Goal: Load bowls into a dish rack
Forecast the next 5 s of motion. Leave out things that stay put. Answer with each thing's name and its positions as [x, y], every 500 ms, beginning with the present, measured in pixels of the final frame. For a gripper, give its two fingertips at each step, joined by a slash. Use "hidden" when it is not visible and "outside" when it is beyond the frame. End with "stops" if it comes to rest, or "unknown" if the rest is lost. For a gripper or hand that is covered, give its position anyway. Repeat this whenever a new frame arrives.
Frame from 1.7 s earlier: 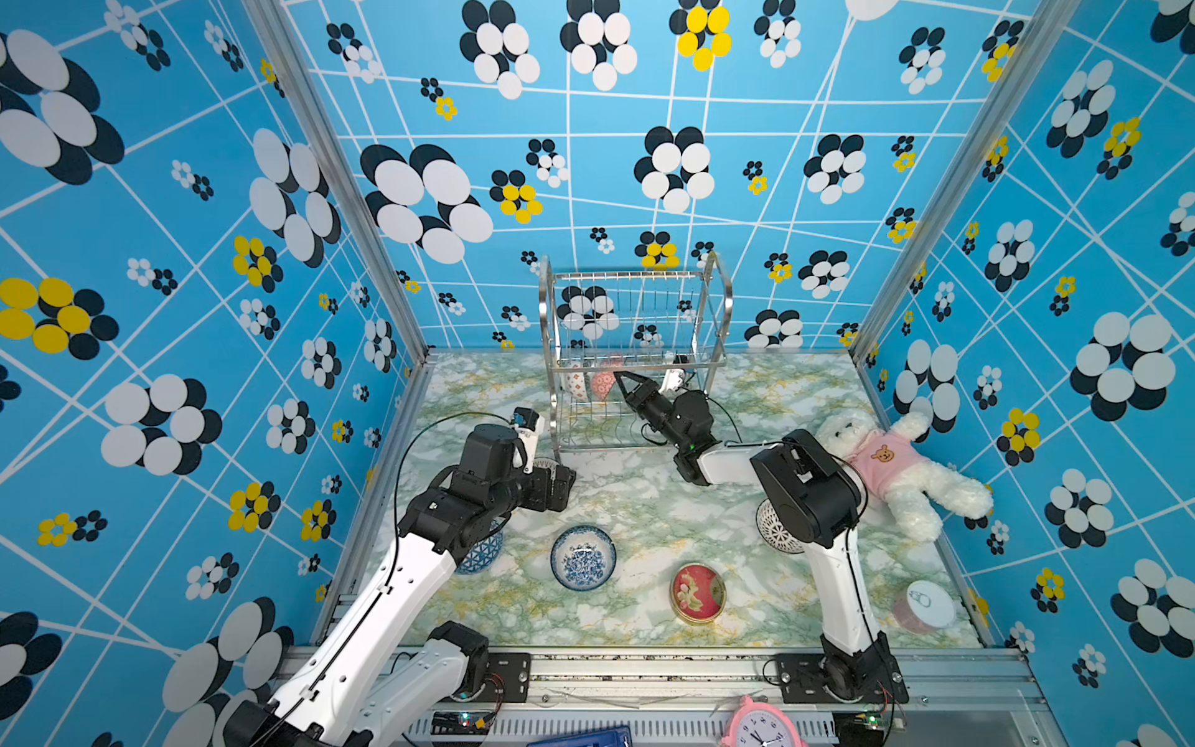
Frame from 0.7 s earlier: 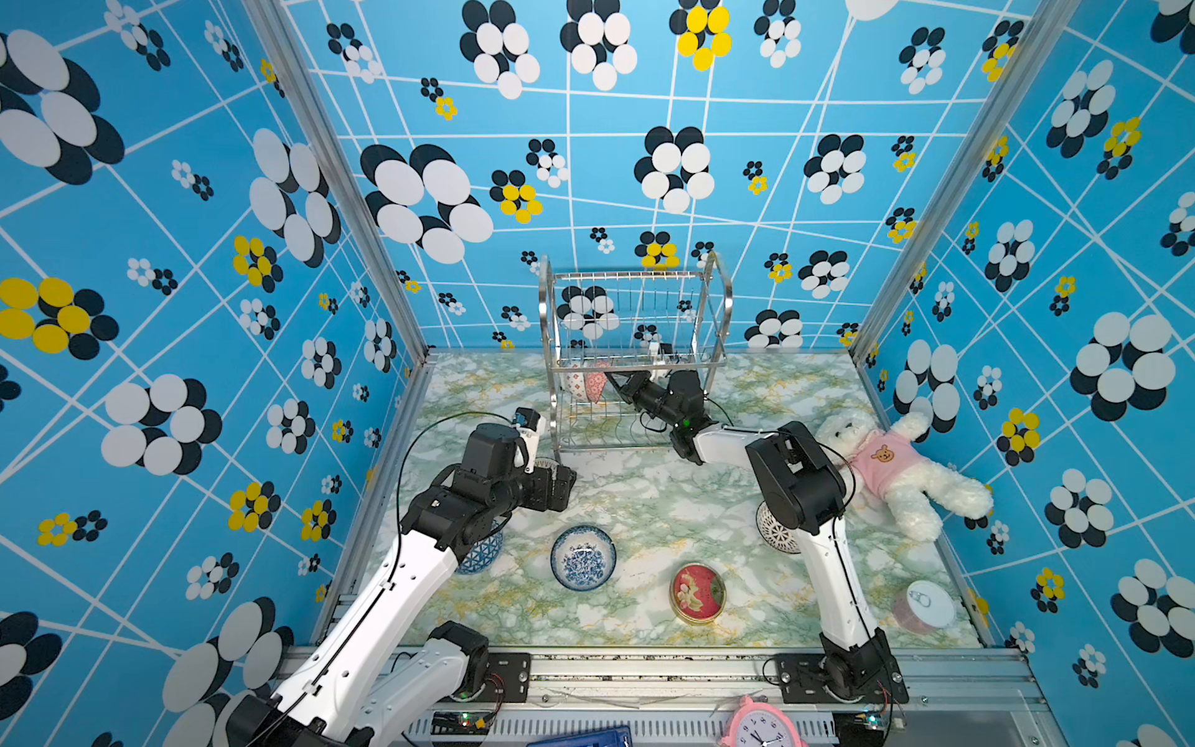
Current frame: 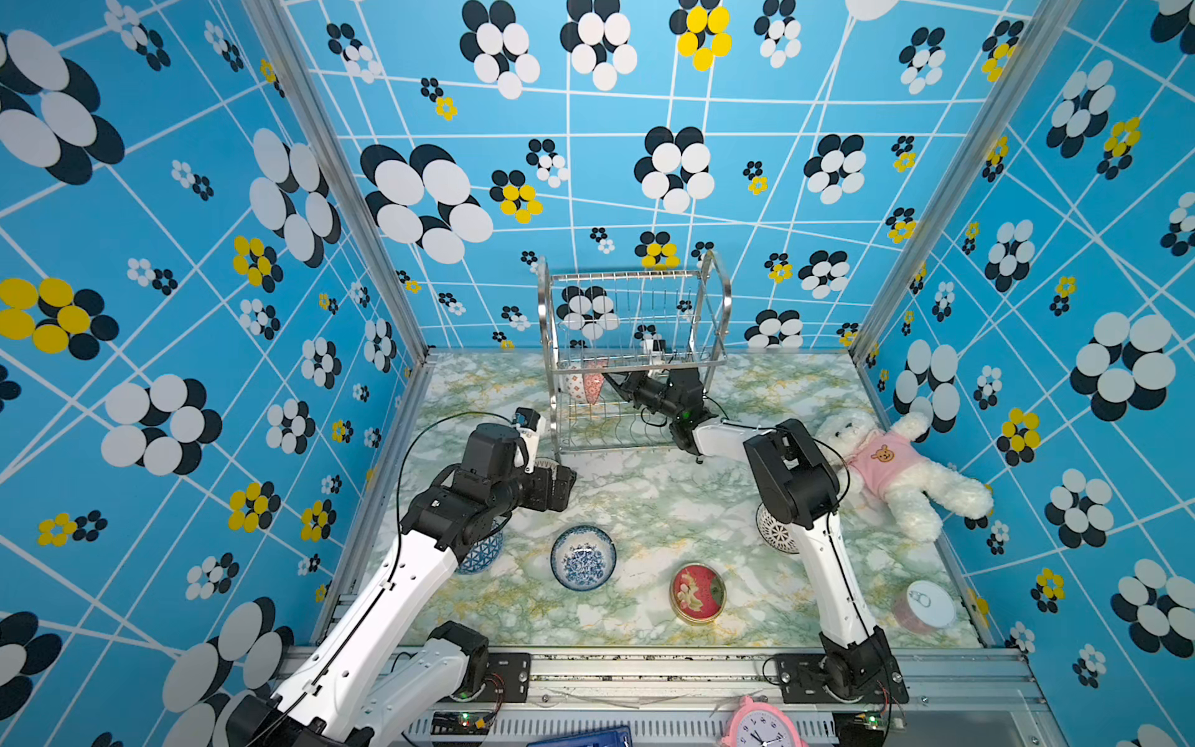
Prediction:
robot's left gripper: [529, 464]/[575, 473] [529, 464]/[575, 473] [530, 464]/[575, 473] [530, 464]/[575, 473] [529, 464]/[575, 473] [527, 463]/[574, 472] [523, 462]/[570, 471] [515, 461]/[563, 468] [510, 472]/[558, 474] [505, 497]/[554, 492] [515, 507]/[563, 501]
robot's right gripper: [602, 369]/[602, 370] [601, 370]/[602, 370] [601, 370]/[602, 371] [600, 371]/[602, 375] [602, 382]/[606, 390] [602, 393]/[607, 402] [597, 416]/[604, 423] [608, 449]/[619, 452] [650, 471]/[669, 467] [689, 493]/[712, 488] [728, 507]/[753, 503]

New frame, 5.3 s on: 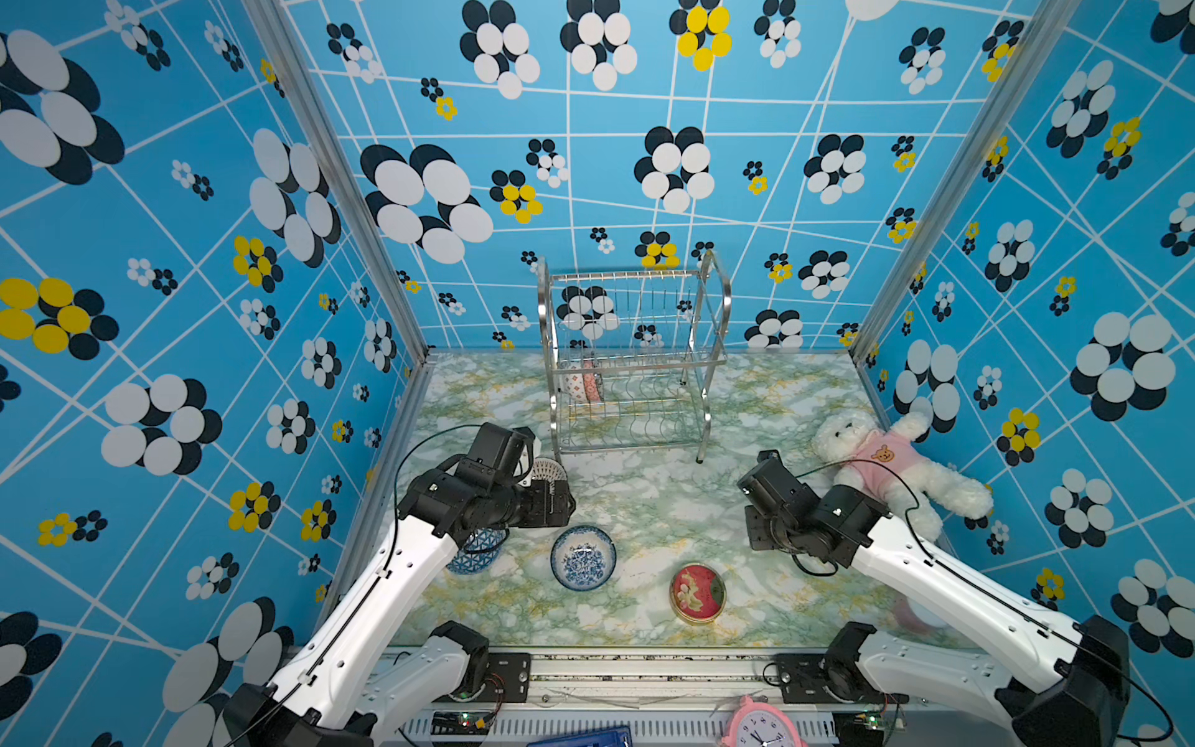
white bowl with brown pattern: hidden hidden hidden hidden [787, 526] [791, 533] [778, 518] [758, 500] hidden [685, 452] [663, 428]
robot's left gripper: [529, 505]/[576, 502] [571, 498]/[610, 512] [609, 487]/[640, 520] [617, 493]/[640, 535] [610, 488]/[636, 529] [601, 494]/[631, 531] [583, 492]/[618, 521] [550, 496]/[591, 511] [533, 494]/[575, 504] [524, 490]/[568, 498] [518, 489]/[563, 497]
robot's right gripper: [751, 524]/[778, 521] [752, 533]/[778, 531] [755, 539]/[775, 537] [757, 536]/[771, 535] [760, 538]/[768, 537] [766, 534]/[768, 534] [761, 522]/[763, 521] [726, 491]/[728, 490] [695, 470]/[697, 470] [675, 449]/[677, 450] [665, 418]/[665, 418]

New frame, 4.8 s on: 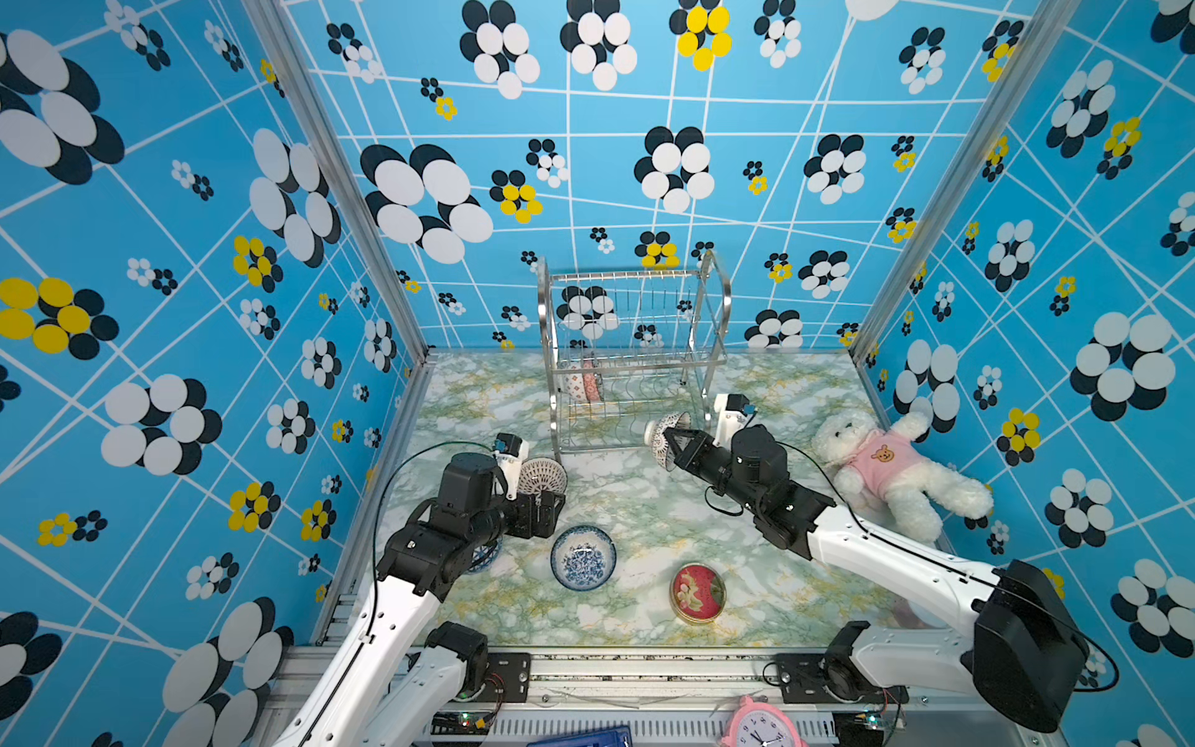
white bowl with brown pattern: [668, 437] [655, 415] [640, 408] [630, 394] [625, 384] [624, 379] [621, 376] [615, 380] stops
robot's left gripper: [519, 488]/[564, 496] [518, 490]/[563, 498] [521, 492]/[566, 503] [525, 494]/[569, 505] [532, 496]/[575, 510] [535, 497]/[578, 511] [537, 498]/[580, 512] [543, 498]/[584, 516] stops
robot's right gripper: [666, 431]/[667, 432] [656, 407]/[656, 408] [638, 397]/[639, 398] [630, 387]/[630, 388] [627, 371]/[627, 371] [629, 361]/[629, 361] [627, 362]/[628, 363] [618, 369]/[619, 370] stops

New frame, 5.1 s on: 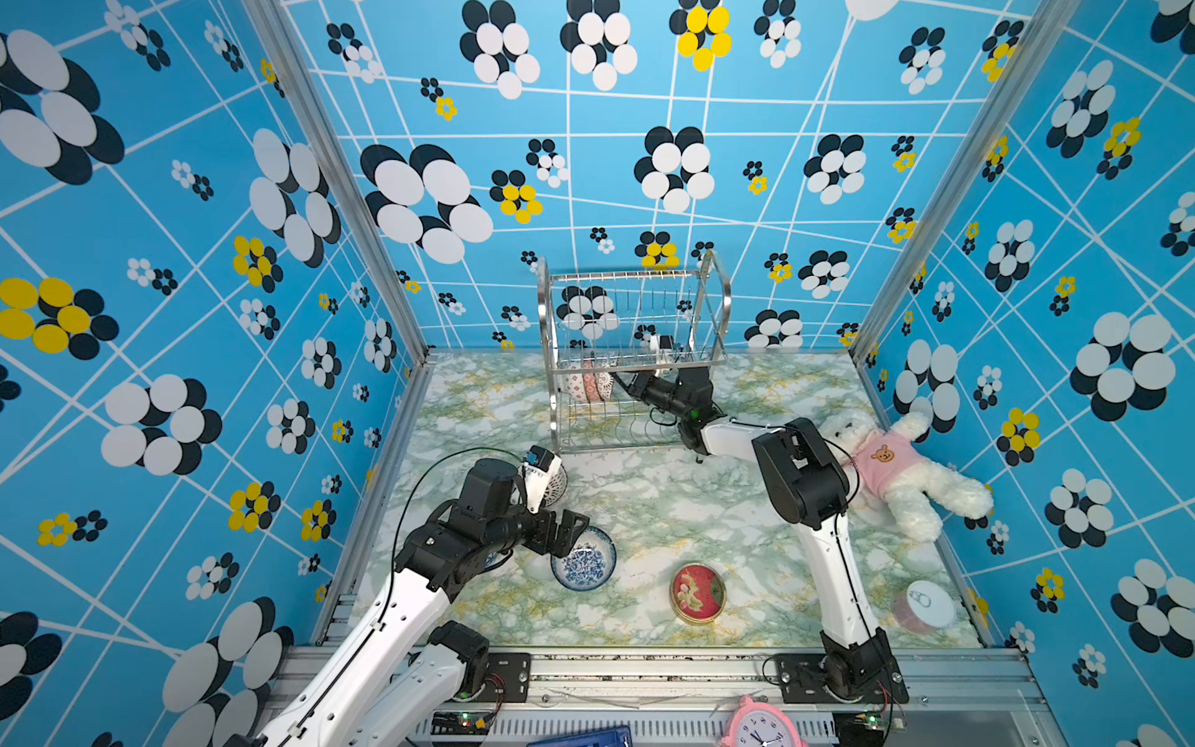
robot's left gripper: [549, 500]/[589, 518] [549, 500]/[589, 518] [549, 501]/[589, 518] [549, 501]/[589, 518] [549, 501]/[589, 518] [543, 496]/[584, 515] [532, 493]/[575, 509] [520, 494]/[566, 506] [502, 509]/[550, 505] [504, 526]/[549, 513] [508, 535]/[553, 522]
robot's right gripper: [610, 368]/[611, 368] [610, 365]/[610, 366] [608, 368]/[609, 368] [608, 371]/[608, 371] [607, 370]/[609, 372] [609, 371]/[613, 374] [612, 385]/[619, 390] [615, 405]/[622, 409] [606, 436]/[614, 437] [604, 482]/[617, 475] [615, 527]/[631, 515]

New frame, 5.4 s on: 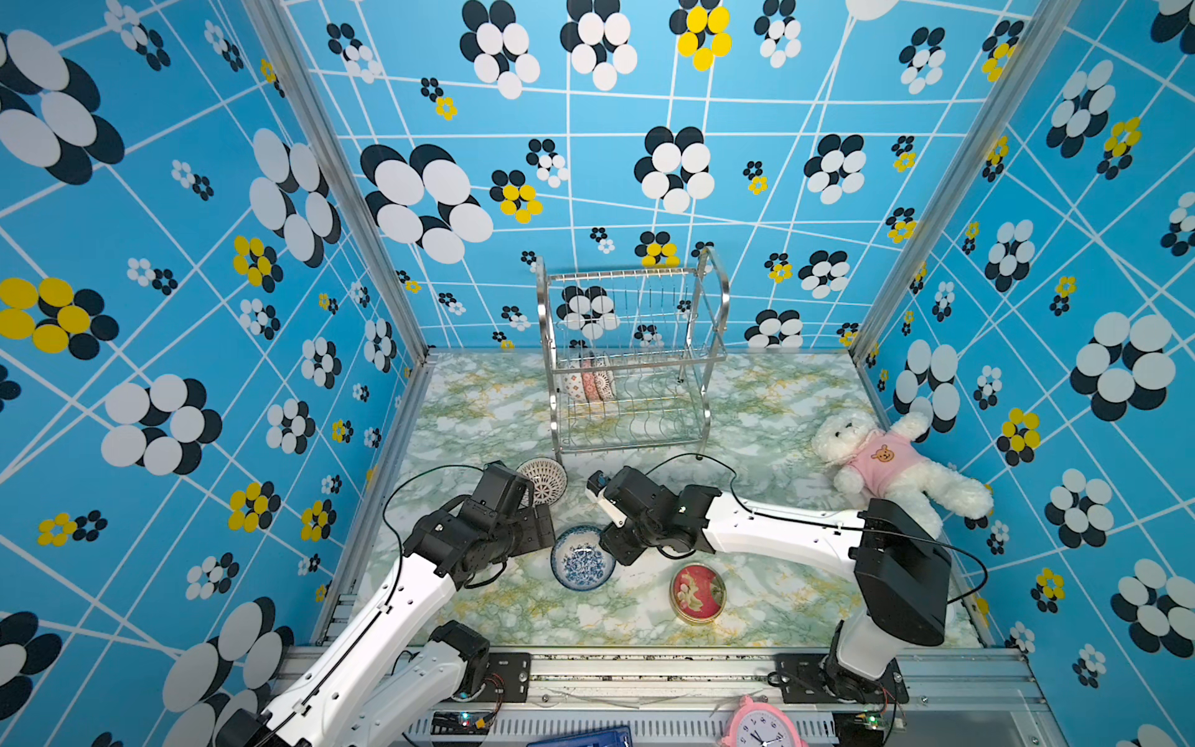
blue and white floral bowl: [583, 557] [584, 557] [596, 549] [625, 531] [654, 514] [654, 514] [654, 514] [654, 514] [654, 514] hidden hidden
robot's left gripper: [508, 535]/[553, 521] [494, 527]/[542, 509] [498, 527]/[545, 511] [505, 528]/[553, 514] [513, 524]/[559, 515] [522, 521]/[568, 518] [536, 512]/[578, 513] [524, 503]/[566, 501] [497, 500]/[541, 491] [480, 499]/[526, 486] [480, 499]/[526, 486]
robot's right gripper: [602, 546]/[618, 530] [604, 547]/[615, 536] [604, 537]/[606, 535] [658, 510]/[661, 509] [667, 508]/[684, 504] [679, 479]/[703, 473] [658, 518]/[677, 500] [645, 528]/[662, 509] [629, 536]/[644, 519] stops

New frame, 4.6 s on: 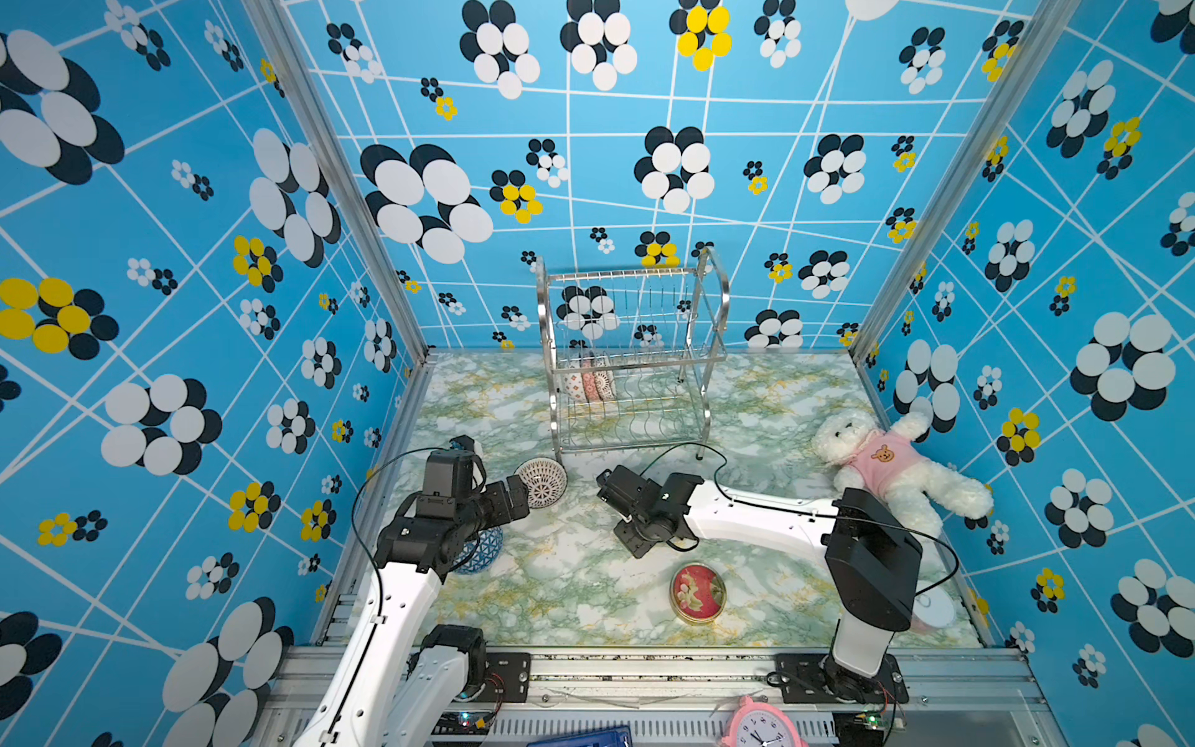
blue and white floral bowl: hidden hidden hidden hidden hidden hidden [650, 504] [647, 482] [651, 460] [634, 444] [613, 429]
robot's left gripper: [480, 499]/[526, 486] [480, 499]/[526, 486] [482, 501]/[528, 488] [483, 501]/[528, 488] [483, 501]/[528, 488] [489, 502]/[534, 490] [519, 508]/[562, 507] [530, 508]/[572, 514] stops
robot's right gripper: [630, 536]/[641, 525] [631, 536]/[640, 528] [630, 535]/[639, 527] [631, 540]/[642, 529] [634, 535]/[639, 531] [635, 530]/[638, 528] [628, 520]/[630, 518] [623, 501]/[625, 499] [637, 468]/[640, 468] [630, 440]/[631, 441] [615, 422]/[616, 422]

